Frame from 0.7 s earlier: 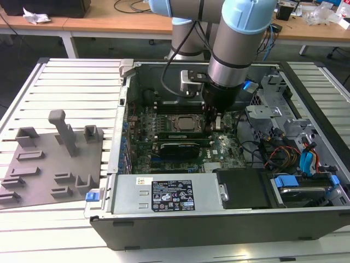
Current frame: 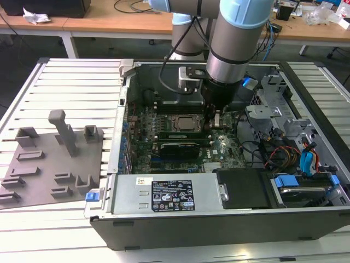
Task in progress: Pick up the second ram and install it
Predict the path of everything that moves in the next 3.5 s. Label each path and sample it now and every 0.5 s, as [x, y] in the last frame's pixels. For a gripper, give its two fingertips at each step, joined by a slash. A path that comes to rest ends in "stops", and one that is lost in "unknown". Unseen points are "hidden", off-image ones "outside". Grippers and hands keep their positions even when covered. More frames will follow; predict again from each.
gripper: [198, 133]/[198, 134] [185, 133]/[185, 133] [171, 134]/[171, 134] [162, 135]/[162, 135] [162, 136]/[162, 136] [169, 134]/[169, 134] [177, 131]/[177, 131] [178, 118]/[178, 118]

